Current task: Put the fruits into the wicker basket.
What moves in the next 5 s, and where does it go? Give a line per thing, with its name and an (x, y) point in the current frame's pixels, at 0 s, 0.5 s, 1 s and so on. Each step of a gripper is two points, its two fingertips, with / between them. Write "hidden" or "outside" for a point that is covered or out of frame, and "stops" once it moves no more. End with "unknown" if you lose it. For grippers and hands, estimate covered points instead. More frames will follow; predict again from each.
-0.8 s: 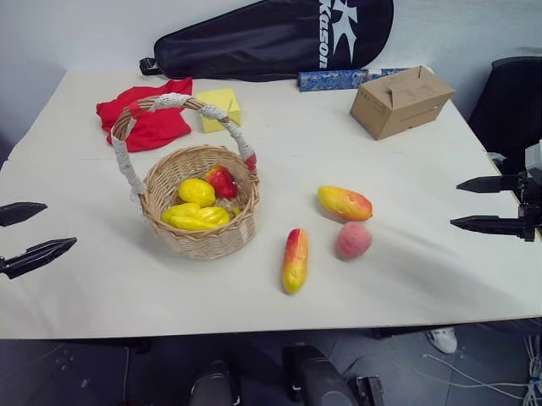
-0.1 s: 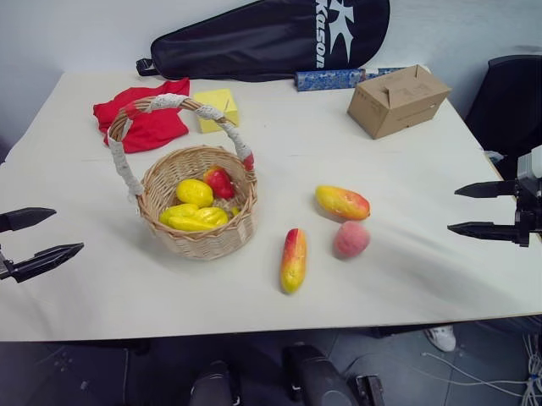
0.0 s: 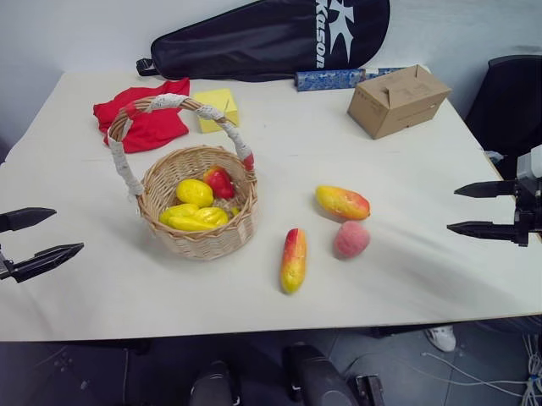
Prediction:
slender red-yellow mango: (294, 261) (294, 261) (290, 260) (282, 258) (262, 239) (238, 215) (220, 195) (221, 195) (221, 195) (221, 195) (229, 194)
pink peach: (352, 239) (352, 239) (352, 239) (352, 239) (352, 239) (352, 239) (352, 239) (350, 240) (321, 228) (228, 194) (234, 198)
left gripper: (57, 211)/(84, 244) (137, 216)/(146, 263) (191, 219)/(188, 275) (187, 206)/(187, 260) (155, 178)/(165, 229) (161, 185)/(171, 238) (187, 190)/(192, 246) (233, 189)/(230, 248) (203, 182)/(205, 236) (141, 177)/(155, 225) (174, 176)/(184, 228)
right gripper: (454, 192)/(446, 227) (374, 209)/(381, 250) (305, 228)/(322, 267) (274, 241)/(289, 268) (269, 222)/(276, 251) (278, 194)/(282, 227) (315, 183)/(309, 216) (364, 217)/(344, 239) (324, 209)/(310, 234) (228, 173)/(216, 202) (277, 167)/(264, 198)

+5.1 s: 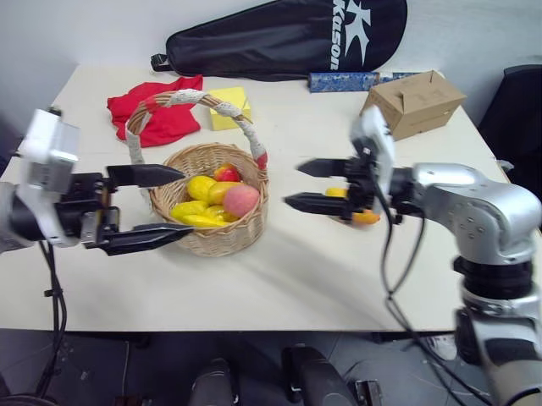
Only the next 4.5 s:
slender red-yellow mango: (231, 194) (220, 196) (220, 196) (220, 196) (220, 196) (215, 196) (212, 194) (272, 172) (360, 171) (393, 180)
pink peach: (241, 201) (229, 203) (229, 203) (229, 203) (229, 203) (225, 202) (222, 202) (282, 184) (368, 188) (402, 198)
plump red-yellow mango: (343, 203) (342, 203) (317, 199) (210, 177) (175, 185) (170, 196) (167, 194) (229, 165) (322, 153) (357, 158)
wicker basket: (195, 188) (195, 188) (195, 188) (195, 188) (195, 188) (189, 189) (187, 185) (256, 158) (354, 155) (391, 165)
left gripper: (185, 176)/(194, 228) (242, 185)/(239, 242) (219, 177)/(220, 233) (152, 164)/(164, 217) (144, 161)/(158, 213) (160, 154)/(174, 205) (162, 148)/(176, 199) (171, 145)/(184, 195) (193, 143)/(201, 191) (203, 143)/(207, 189)
right gripper: (296, 167)/(283, 200) (354, 188)/(337, 215) (323, 193)/(308, 217) (220, 172)/(203, 201) (221, 161)/(206, 189) (245, 153)/(224, 177) (242, 148)/(226, 162) (304, 135)/(298, 140) (405, 149)/(398, 152) (449, 173)/(433, 184)

